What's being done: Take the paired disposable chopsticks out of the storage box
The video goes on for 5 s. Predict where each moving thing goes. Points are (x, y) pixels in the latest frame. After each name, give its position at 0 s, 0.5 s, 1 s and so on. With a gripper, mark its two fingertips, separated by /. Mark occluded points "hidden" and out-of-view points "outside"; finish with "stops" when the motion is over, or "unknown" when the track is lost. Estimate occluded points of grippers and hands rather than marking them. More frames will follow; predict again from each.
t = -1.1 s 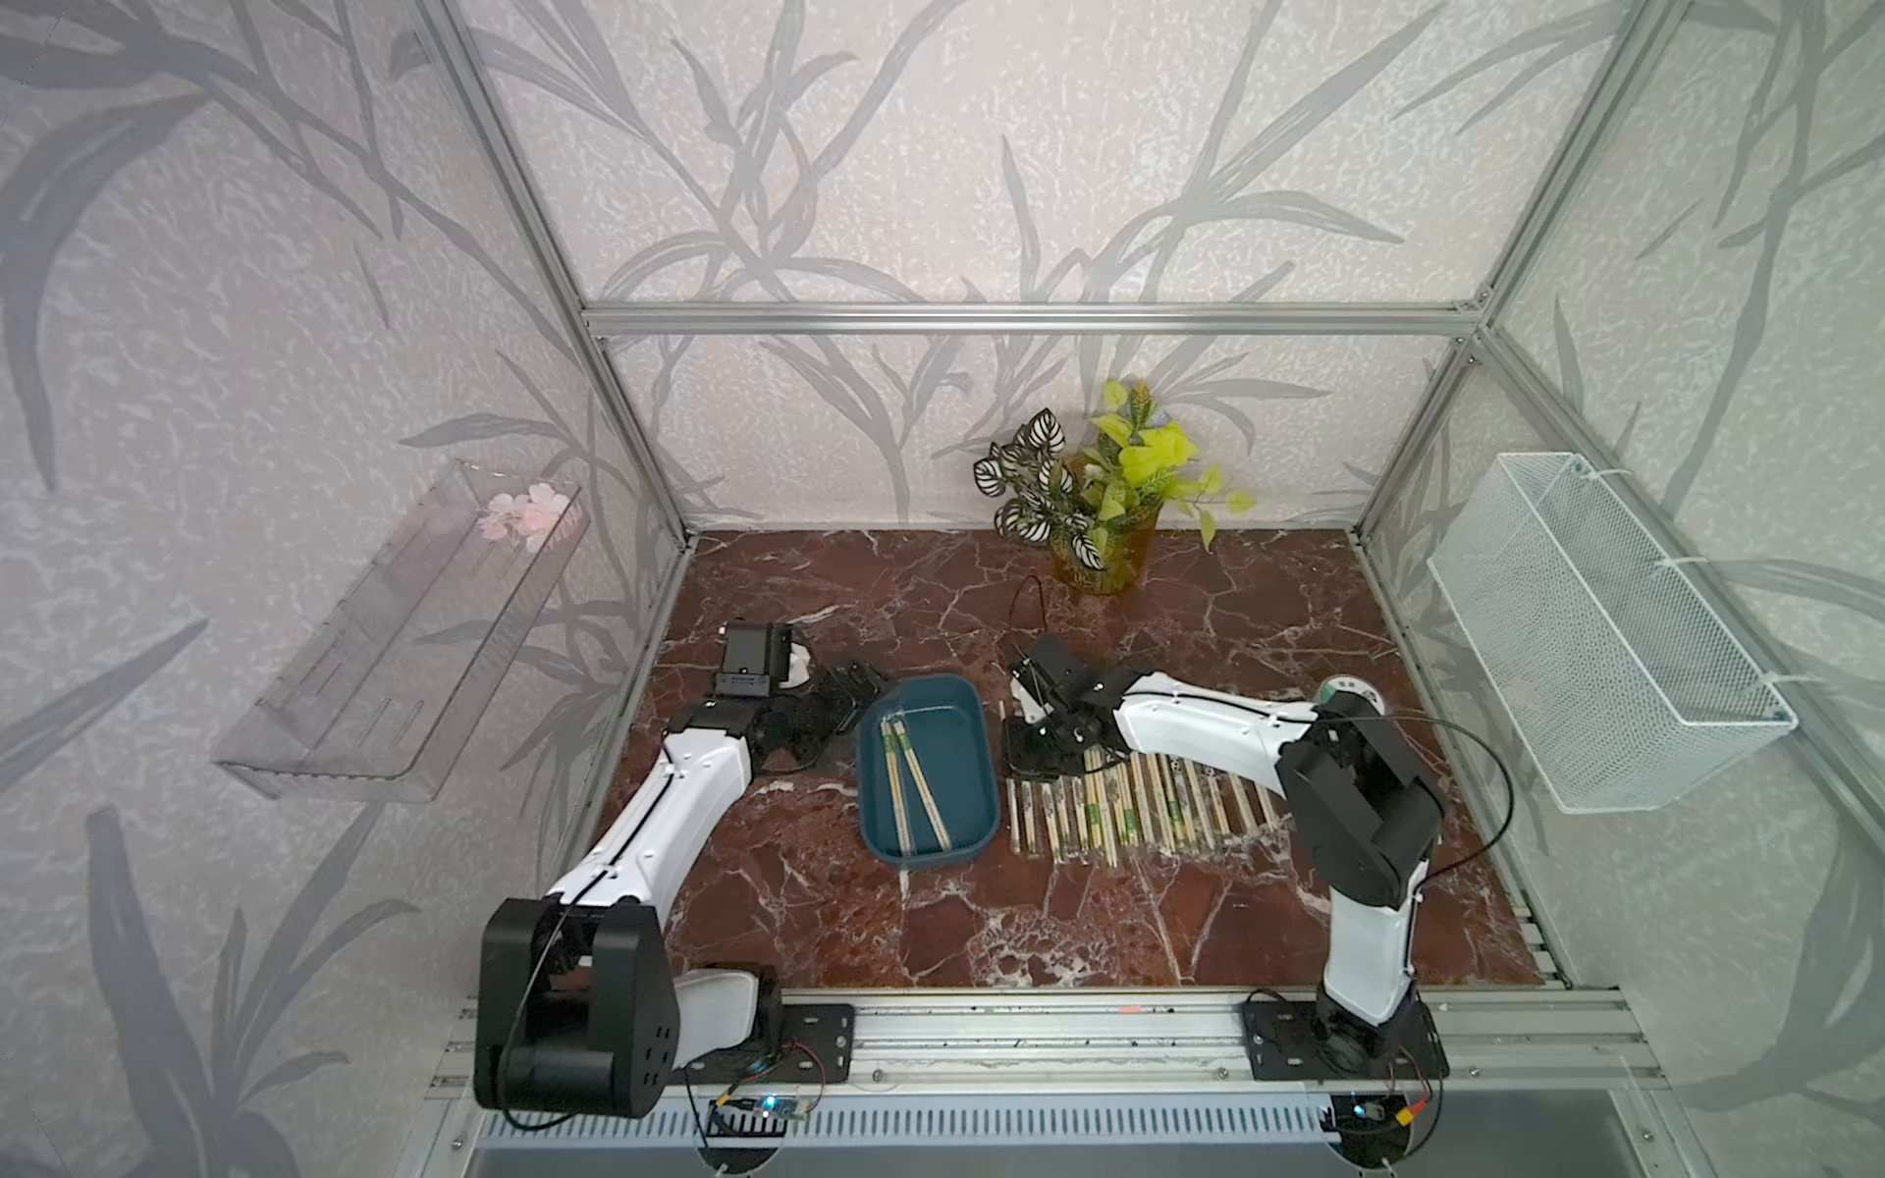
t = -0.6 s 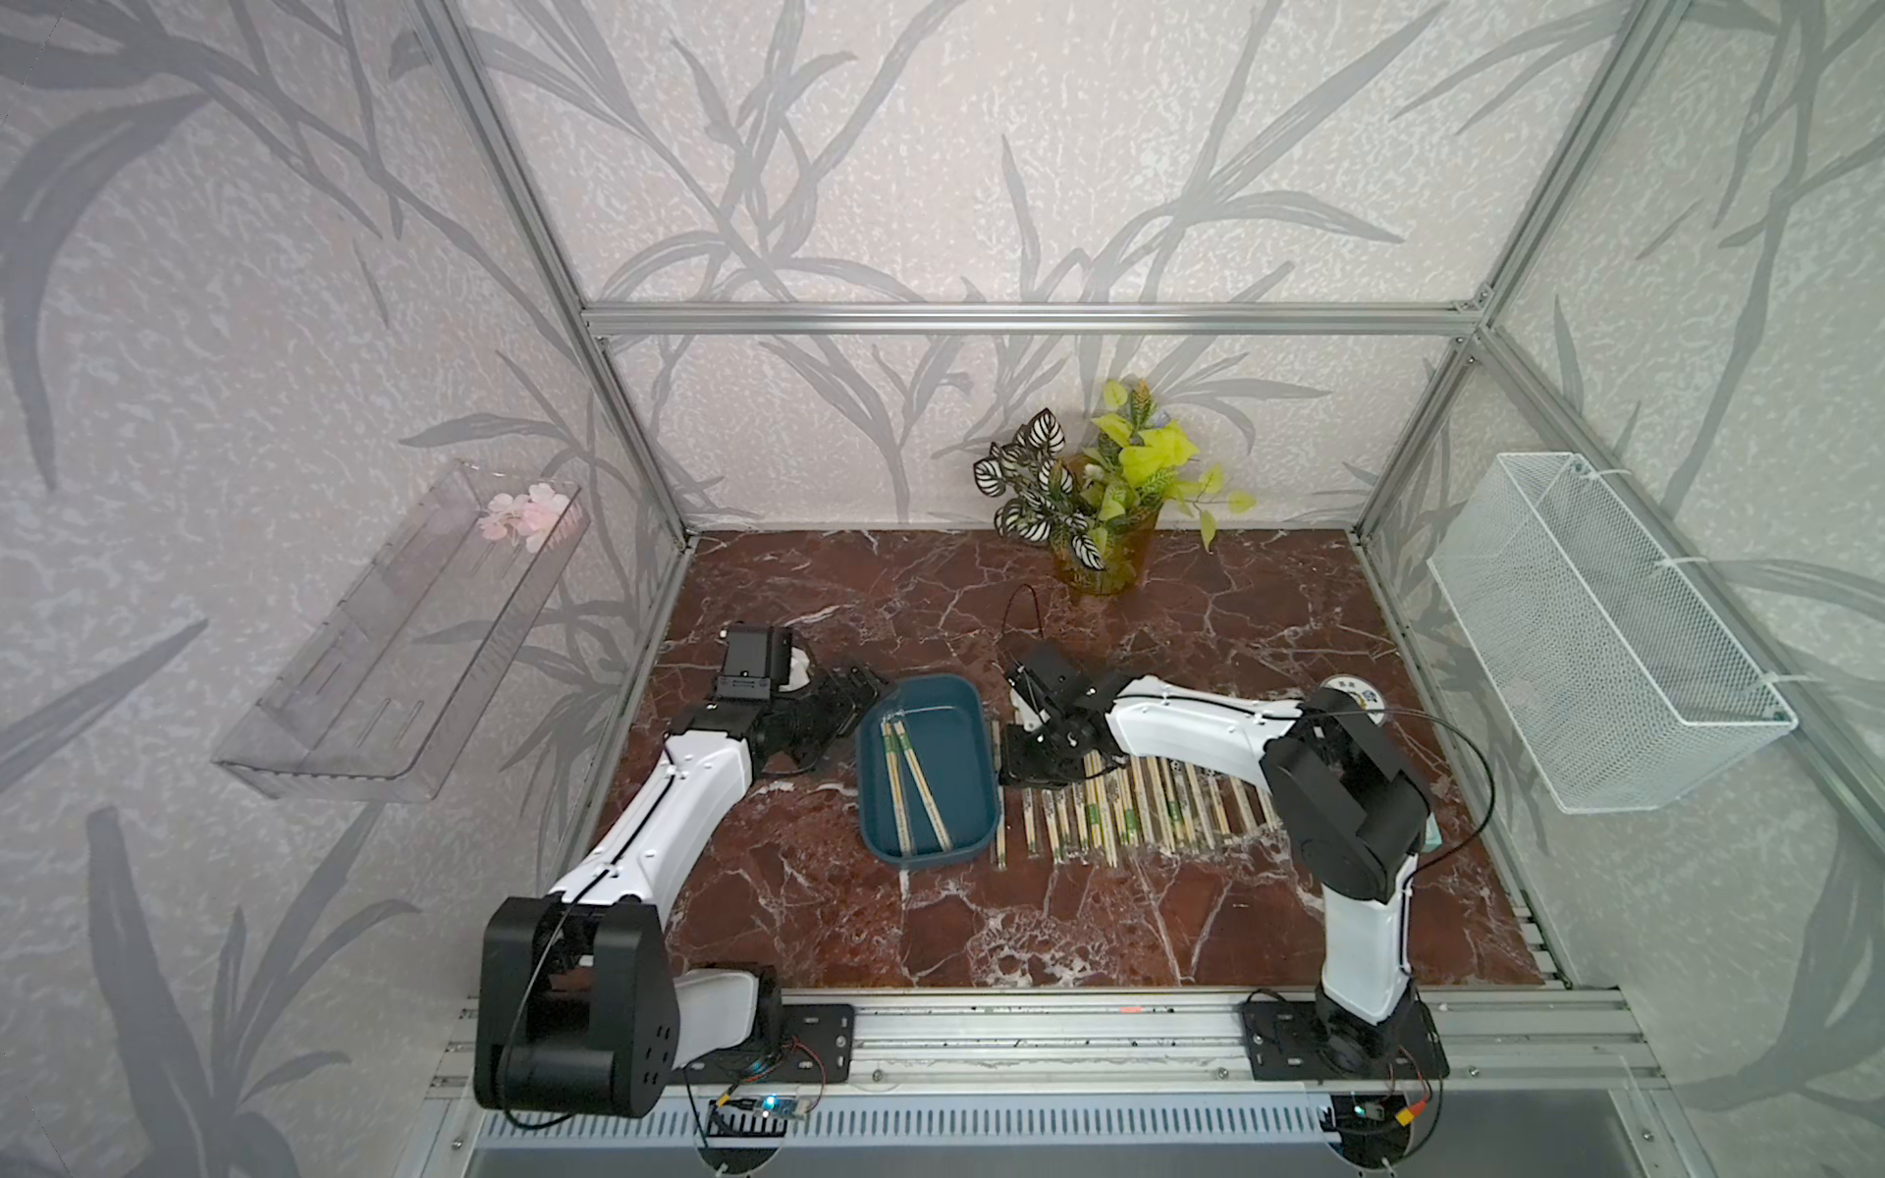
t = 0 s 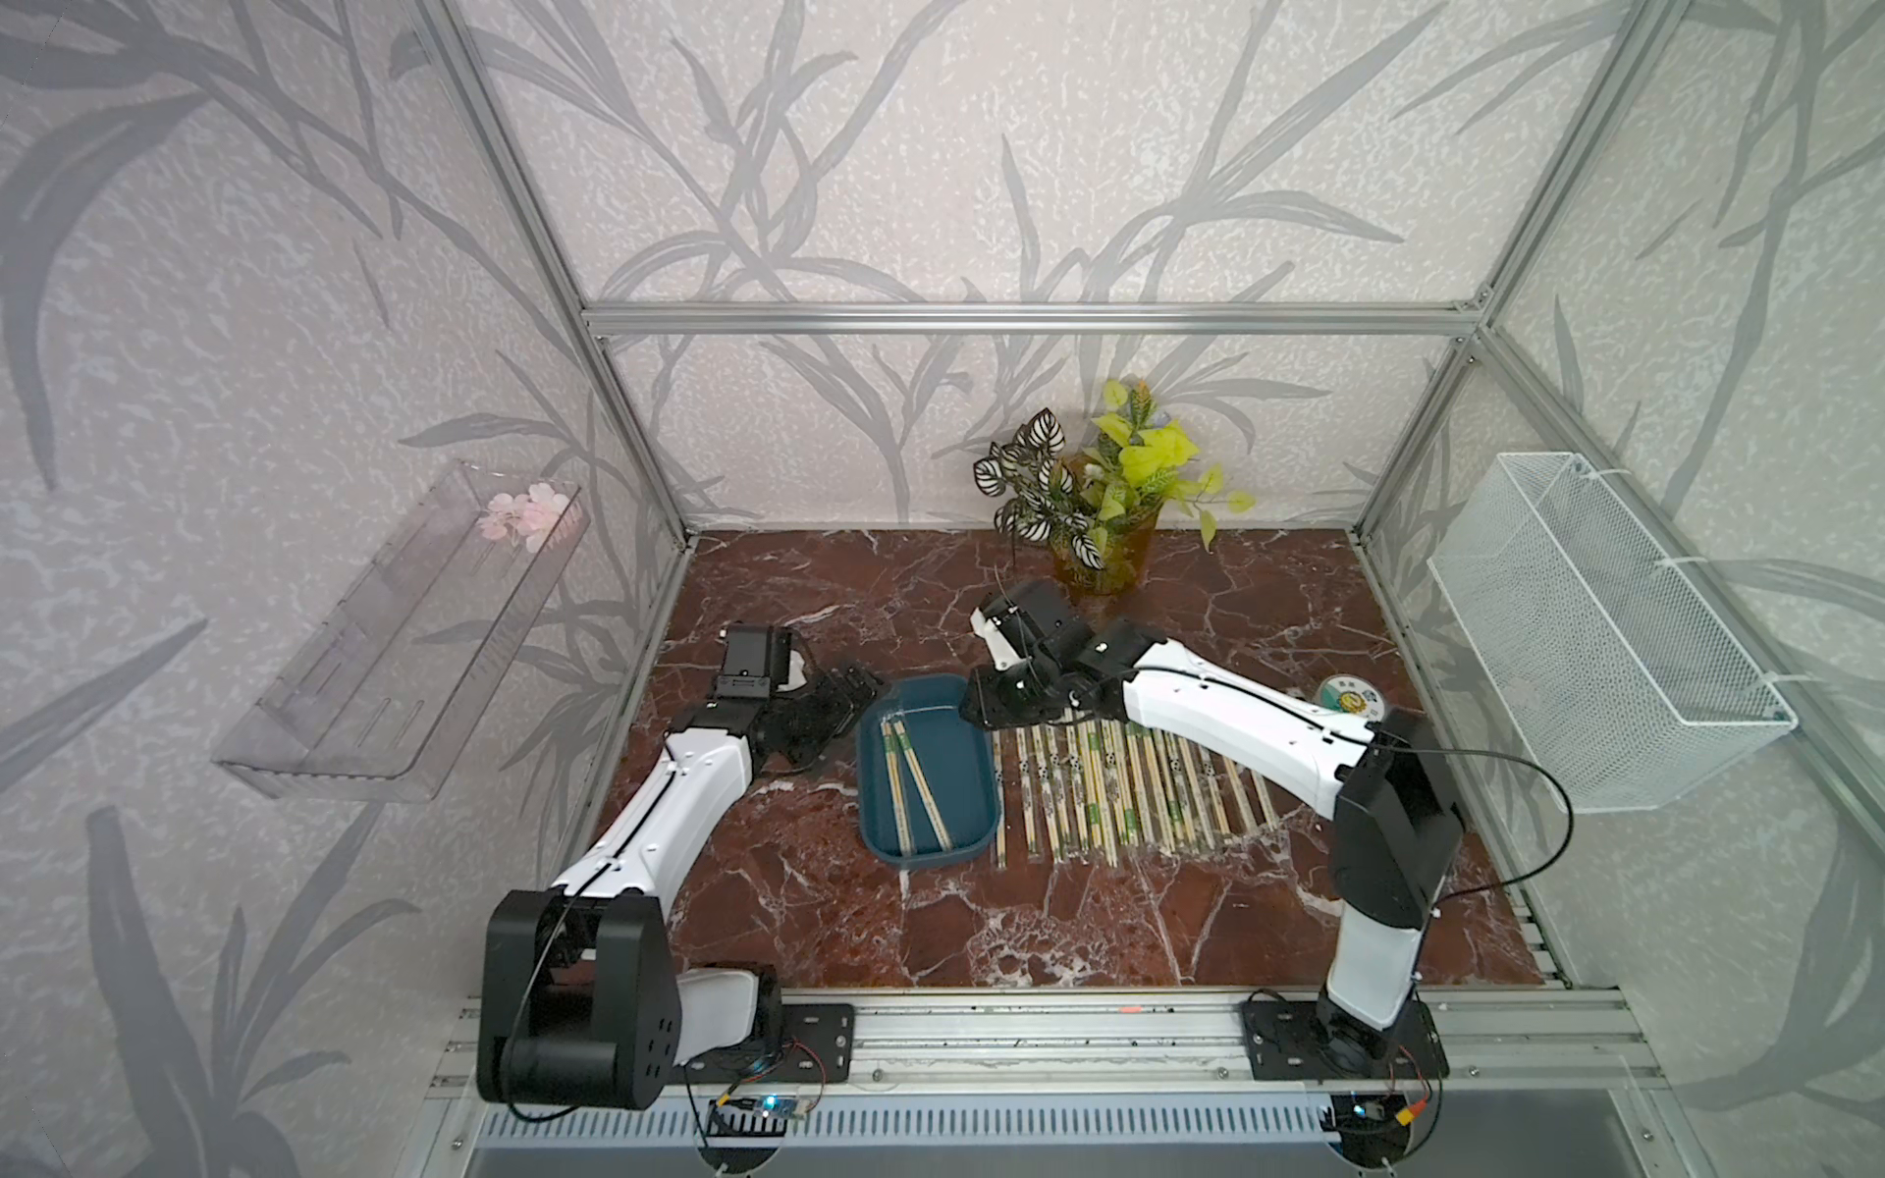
wrapped chopstick pair: (922, 783) (922, 783) (922, 783) (923, 783) (925, 780) (928, 766) (972, 761) (1040, 769) (1018, 791) stops
robot's left gripper: (845, 743)/(886, 686) (812, 747)/(848, 685) (810, 750)/(846, 688) (810, 750)/(844, 687) (810, 755)/(844, 691) (812, 753)/(846, 691) (819, 739)/(853, 677) (862, 745)/(905, 690) (863, 747)/(906, 691) (862, 747)/(906, 692) (835, 746)/(875, 687)
robot's right gripper: (960, 714)/(979, 713) (908, 771)/(926, 765) (906, 771)/(925, 763) (900, 767)/(918, 757) (909, 759)/(912, 758) (909, 743)/(912, 742) (952, 680)/(955, 680) (1031, 727)/(1035, 728) (1009, 764)/(1012, 764) (1004, 769)/(1022, 770) (959, 707)/(981, 706)

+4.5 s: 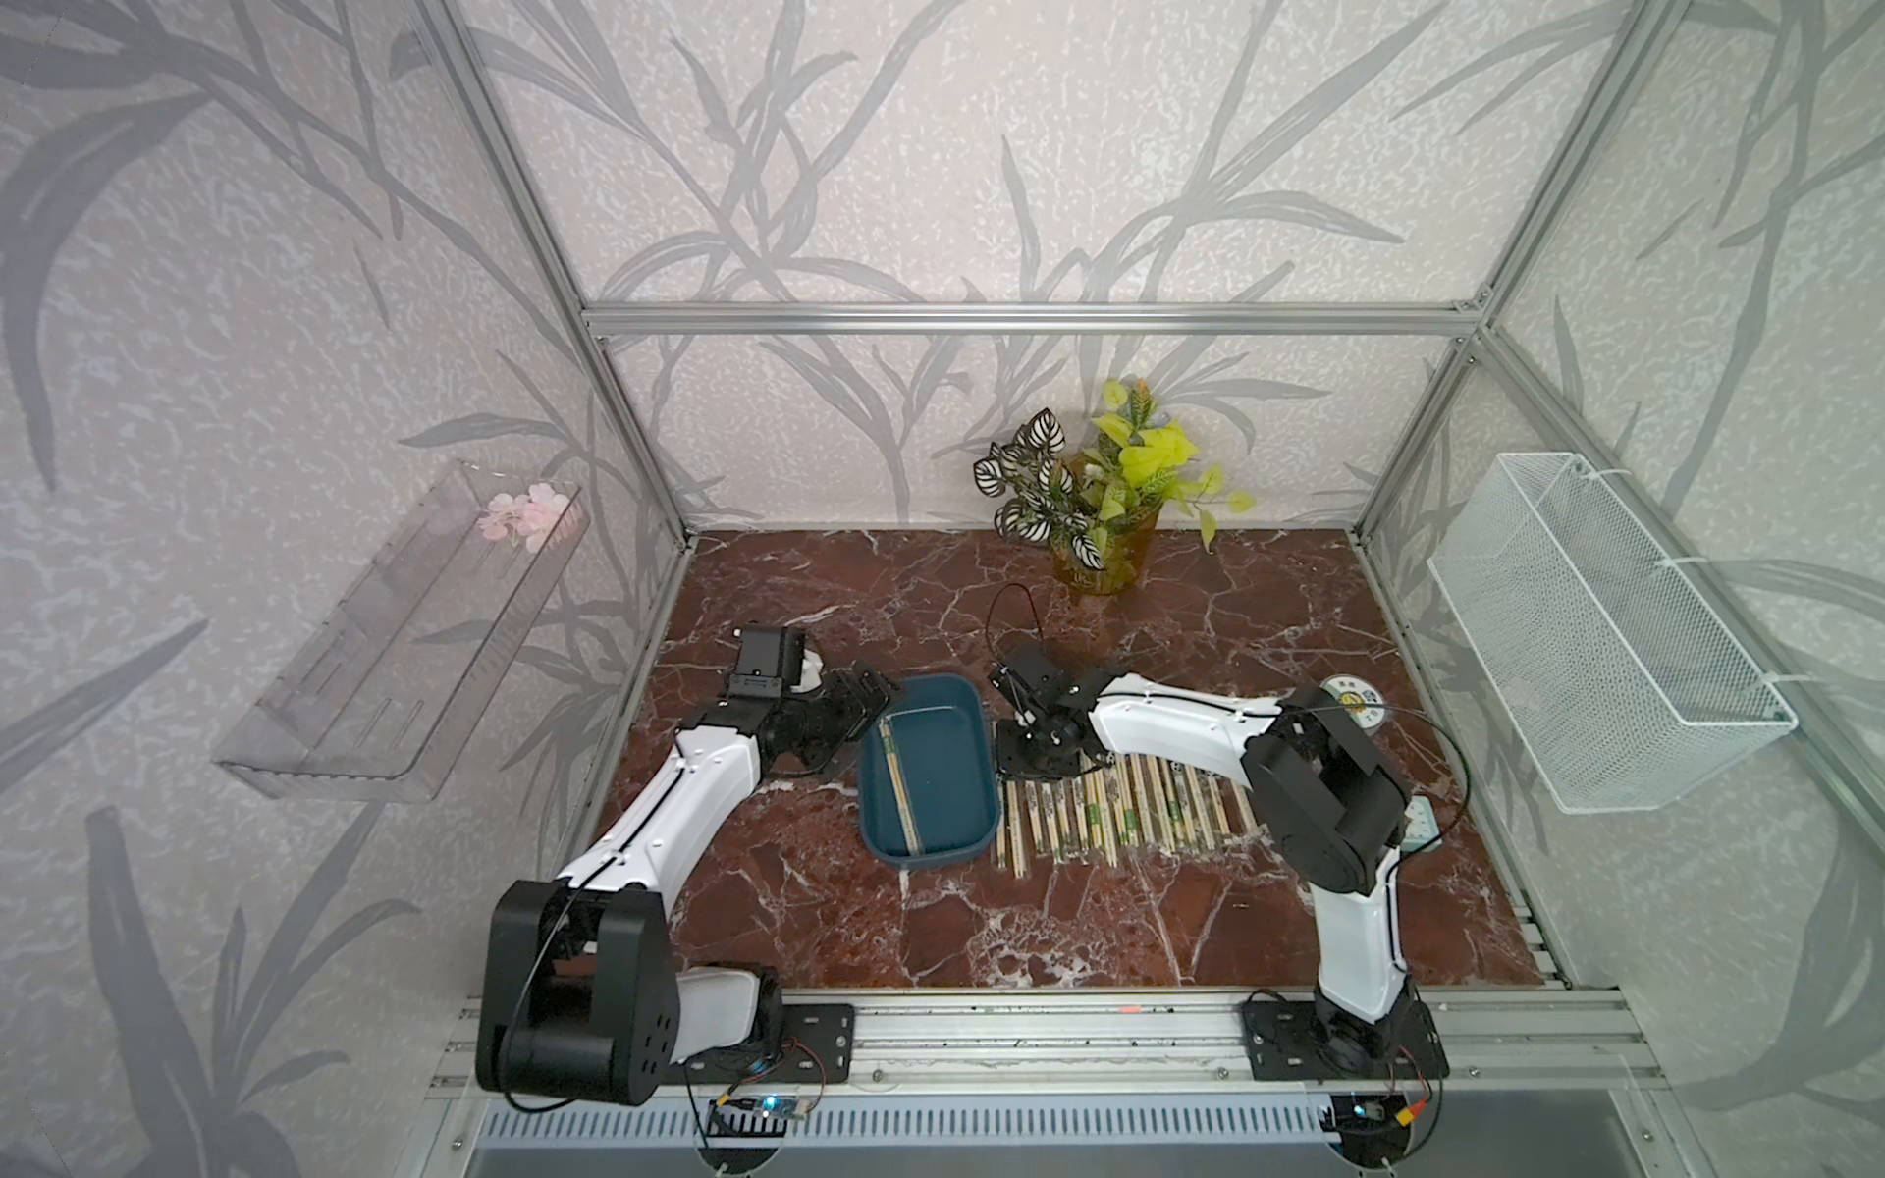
wrapped chopstick pair: (898, 786) (898, 786) (898, 786) (896, 786) (897, 786) (904, 786) (912, 770) (941, 740) (1016, 747) (1057, 769) (1060, 783)
robot's left gripper: (862, 747)/(906, 692) (835, 746)/(875, 687) (796, 745)/(828, 681) (796, 749)/(827, 684) (795, 749)/(826, 684) (796, 750)/(827, 685) (798, 749)/(828, 684) (799, 745)/(829, 680) (807, 744)/(839, 680) stops
robot's right gripper: (1004, 769)/(1022, 770) (959, 707)/(981, 706) (891, 762)/(918, 752) (870, 776)/(896, 762) (882, 772)/(899, 763) (889, 763)/(891, 762) (895, 743)/(898, 742) (914, 697)/(917, 696) (1018, 671)/(1020, 672) (1030, 737)/(1031, 737) (1038, 726)/(1055, 728)

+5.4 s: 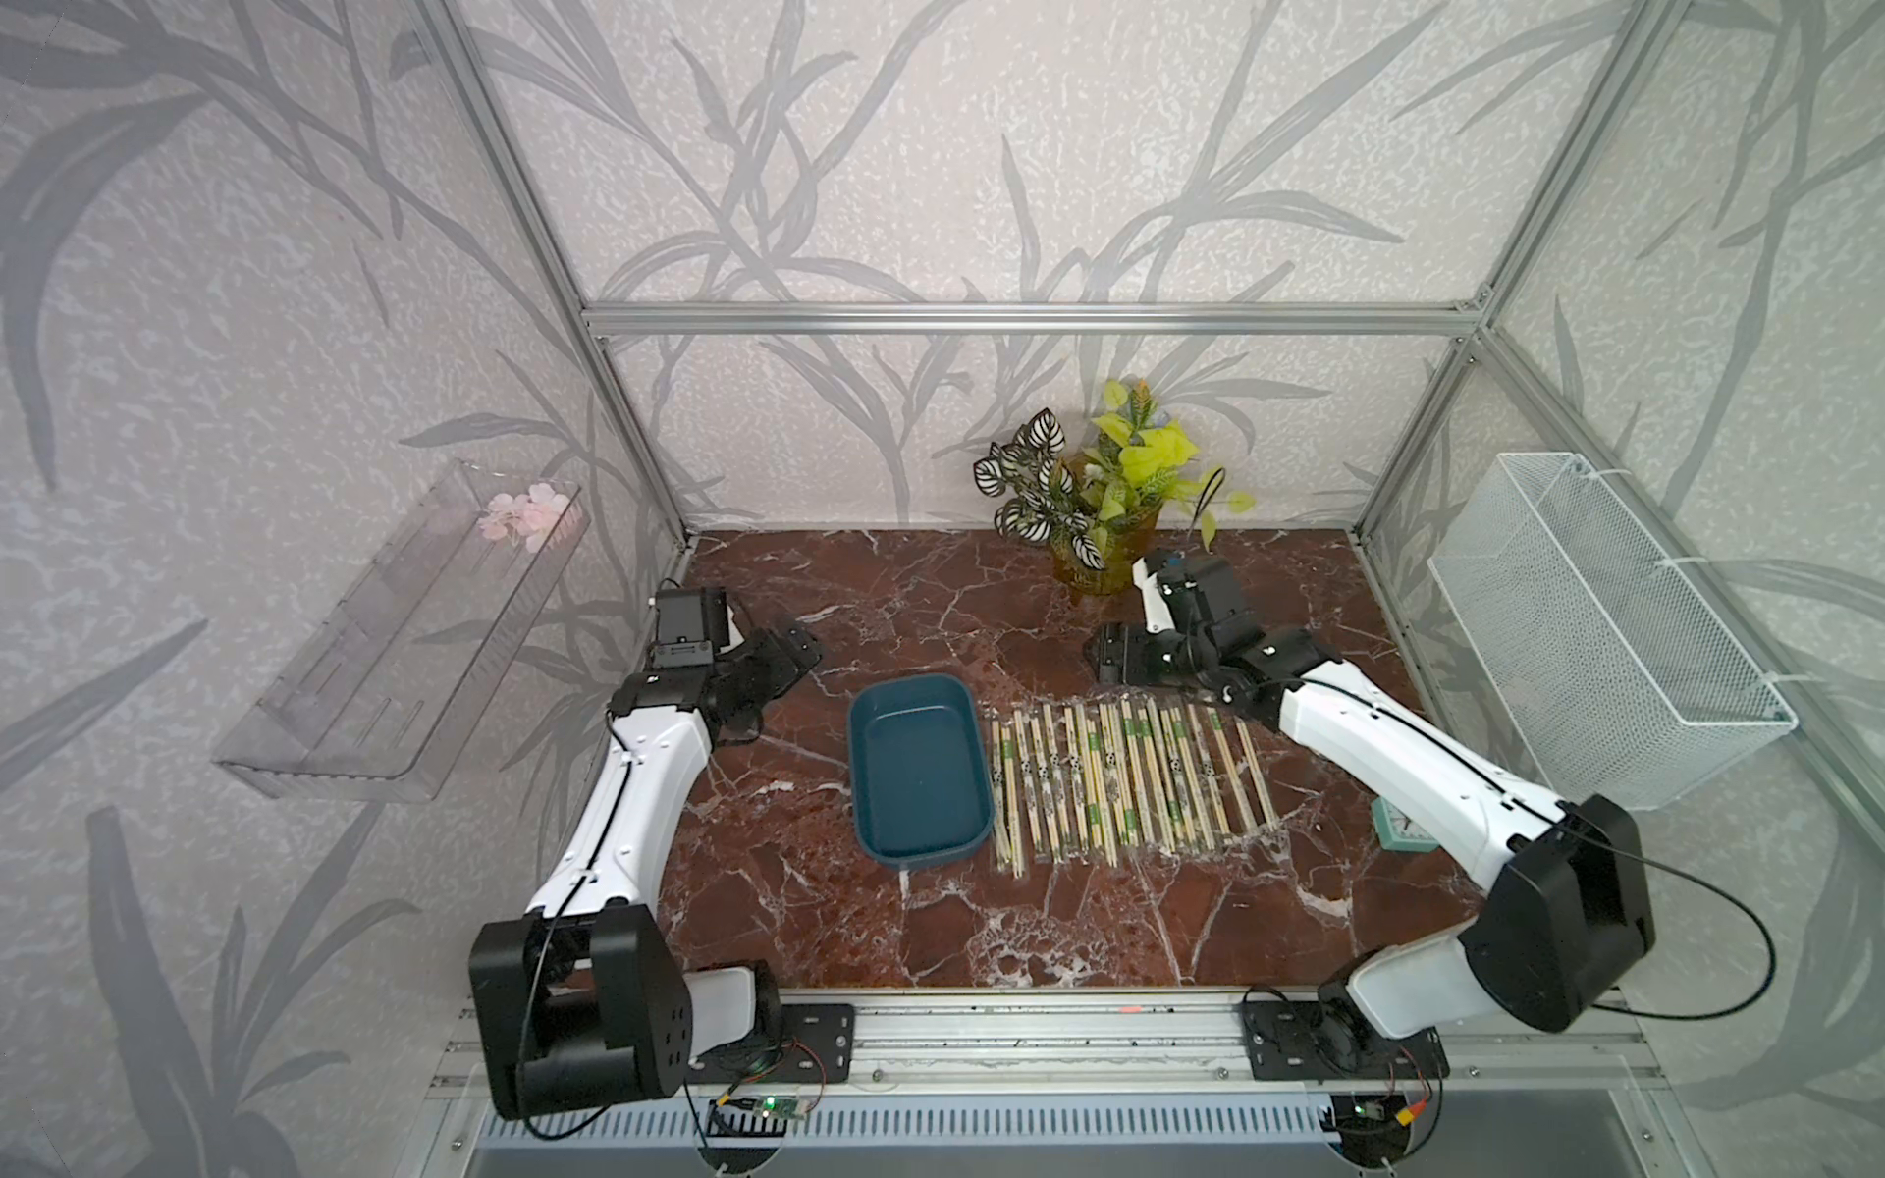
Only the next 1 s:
robot's left gripper: (767, 693)/(820, 642) (694, 691)/(769, 658) (707, 732)/(780, 706)
robot's right gripper: (1085, 650)/(1139, 654) (1198, 663)/(1269, 667) (1229, 693)/(1300, 696)

